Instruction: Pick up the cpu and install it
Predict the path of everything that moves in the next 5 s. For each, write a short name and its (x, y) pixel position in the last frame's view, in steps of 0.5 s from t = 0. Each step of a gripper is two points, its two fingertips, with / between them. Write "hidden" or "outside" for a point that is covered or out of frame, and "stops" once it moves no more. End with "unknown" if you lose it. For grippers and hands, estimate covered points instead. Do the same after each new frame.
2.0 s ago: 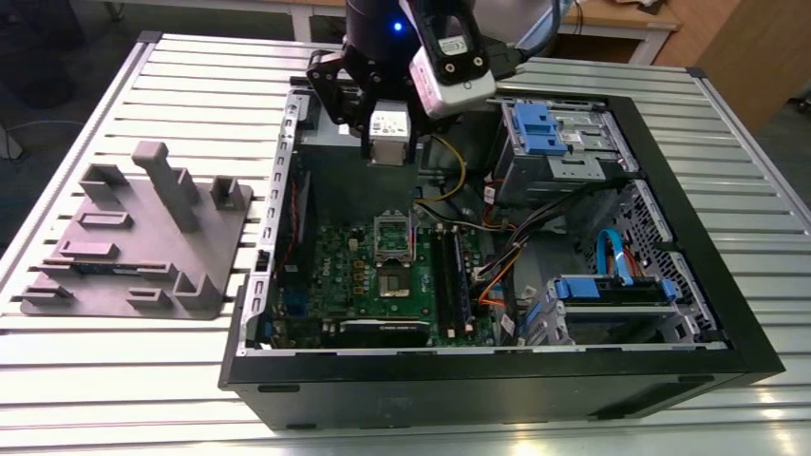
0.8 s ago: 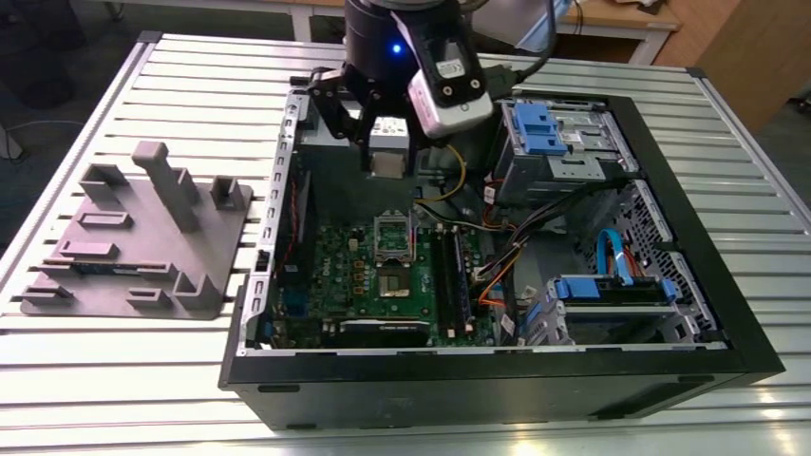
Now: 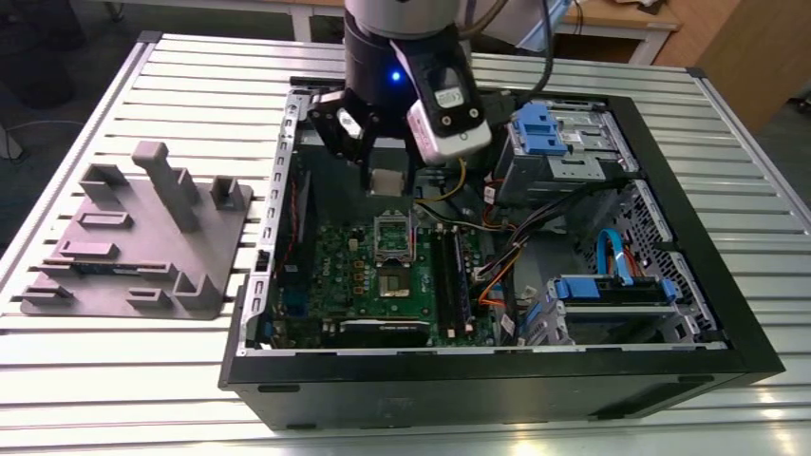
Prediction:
silver square CPU: (388, 182) (388, 193) (388, 201) (388, 204) (389, 206) (390, 209) (390, 210) (390, 210) (390, 212) stops
gripper: (409, 193)/(372, 190) (409, 203)/(372, 201) (410, 210)/(373, 208) (412, 215)/(376, 213) (412, 216)/(376, 214) (412, 217)/(376, 215) (411, 219)/(376, 217) (411, 219)/(376, 217) (411, 220)/(376, 217) (411, 223)/(376, 221) (410, 227)/(376, 225)

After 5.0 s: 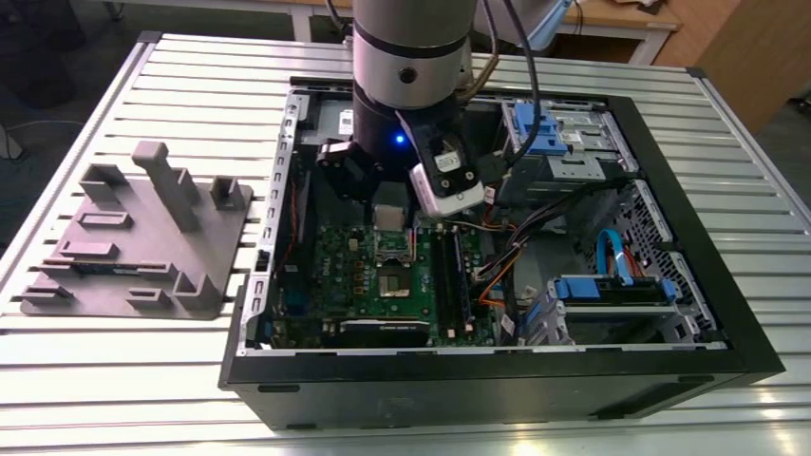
silver square CPU: (389, 218) (389, 222) (388, 225) (388, 226) (388, 227) (388, 227) (388, 227) (388, 227) (388, 228) stops
gripper: (410, 227)/(376, 225) (410, 232)/(376, 230) (410, 233)/(376, 231) (410, 235)/(375, 233) (409, 235)/(375, 233) (409, 235)/(375, 233) (409, 235)/(375, 233) (409, 236)/(375, 234) (409, 237)/(375, 236) stops

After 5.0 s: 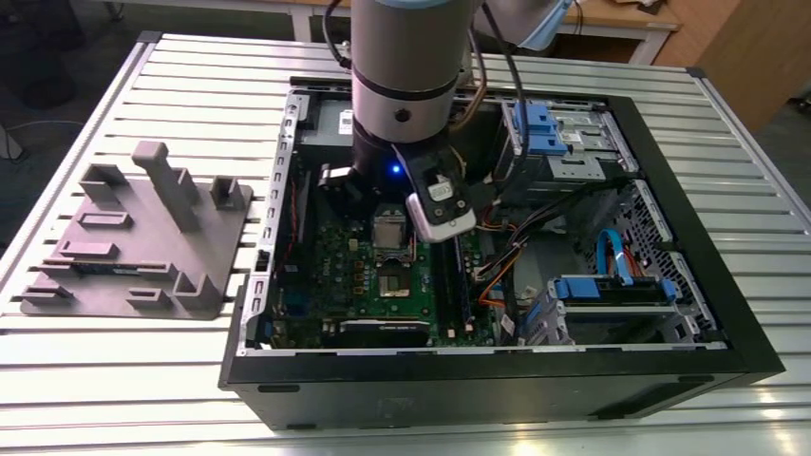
silver square CPU: (388, 234) (387, 239) (387, 245) (387, 252) (387, 256) stops
gripper: (409, 243)/(375, 241) (408, 246)/(375, 245) (408, 253)/(375, 252) (408, 262)/(375, 261) stops

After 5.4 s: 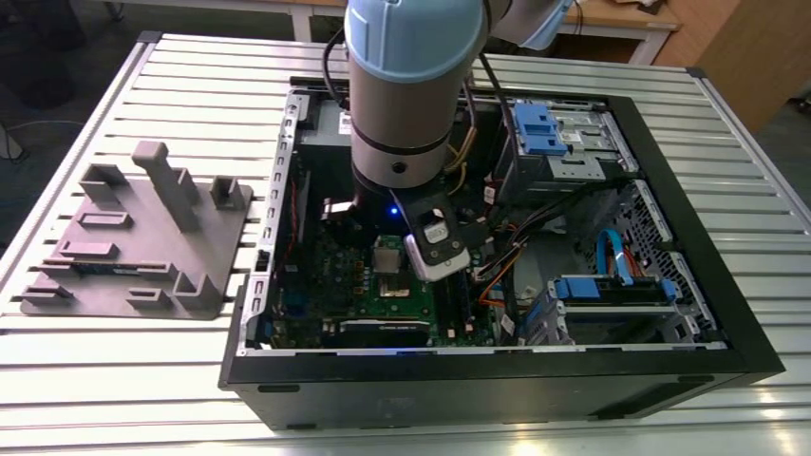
silver square CPU: (387, 261) (387, 261) (387, 262) (387, 264) (387, 264) (387, 266) (388, 269) (388, 271) (389, 274) stops
gripper: (408, 267)/(376, 266) (408, 267)/(376, 266) (408, 270)/(376, 269) (408, 271)/(376, 270) (408, 271)/(376, 270) (408, 272)/(376, 271) (408, 275)/(376, 274) (408, 278)/(376, 277) (410, 280)/(379, 279) (415, 283)/(384, 282) (417, 284)/(386, 283)

